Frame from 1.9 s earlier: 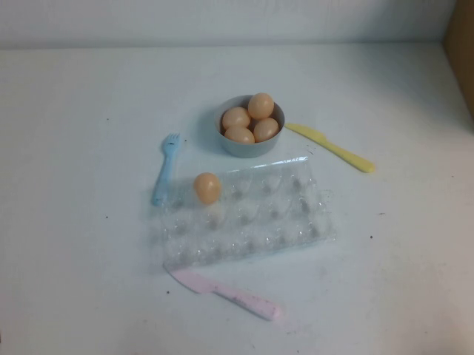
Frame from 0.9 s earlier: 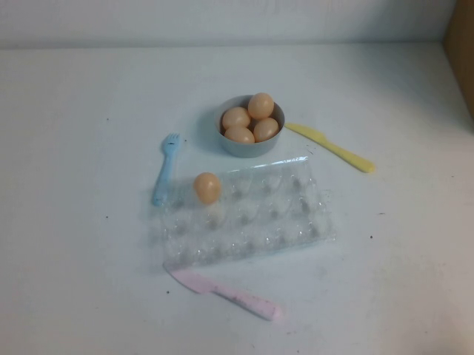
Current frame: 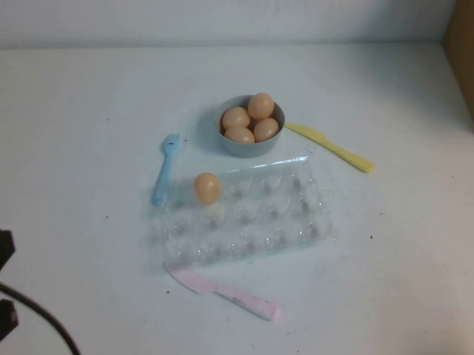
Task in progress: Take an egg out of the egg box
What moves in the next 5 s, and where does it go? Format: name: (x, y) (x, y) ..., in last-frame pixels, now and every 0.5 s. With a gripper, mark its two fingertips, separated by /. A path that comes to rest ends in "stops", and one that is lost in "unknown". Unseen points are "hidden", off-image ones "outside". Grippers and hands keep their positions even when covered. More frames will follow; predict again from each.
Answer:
clear plastic egg box: (243, 212) (243, 212) (243, 212) (243, 212) (243, 212) (242, 211) (241, 210) (240, 209) (239, 209) (239, 209) (233, 210)
robot's left gripper: (5, 242)/(5, 242) (124, 174)/(136, 182) (147, 122)/(181, 159) (208, 143)/(225, 172) (195, 149)/(212, 177) (200, 165)/(215, 192) (198, 174)/(208, 195) (204, 173)/(208, 183) (196, 144)/(211, 169) (204, 157)/(218, 199) (200, 160)/(209, 201)

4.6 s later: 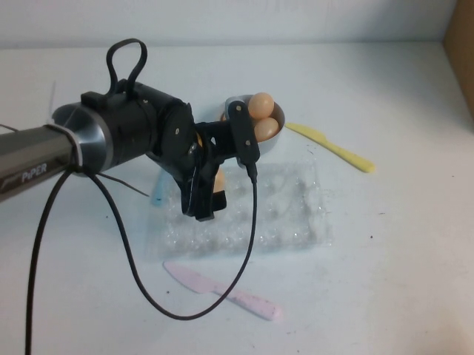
brown egg: (212, 180) (207, 178) (211, 179) (215, 179) (218, 177) (220, 172) (224, 168) (230, 146) (237, 124) (241, 110) (242, 111)
robot's left gripper: (206, 160)/(216, 203) (199, 160)/(208, 199) (202, 160)/(206, 187) (212, 161)/(217, 184) (212, 167)/(217, 189) (214, 159)/(219, 182) (216, 162)/(220, 181) (213, 140)/(219, 159) (218, 96)/(233, 107) (225, 106)/(248, 121) (205, 106)/(210, 109)

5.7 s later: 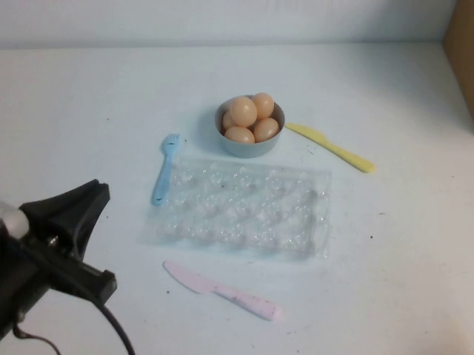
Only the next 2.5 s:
robot's left gripper: (102, 194)/(102, 194) (93, 233)/(93, 233) (25, 251)/(26, 251) outside outside outside

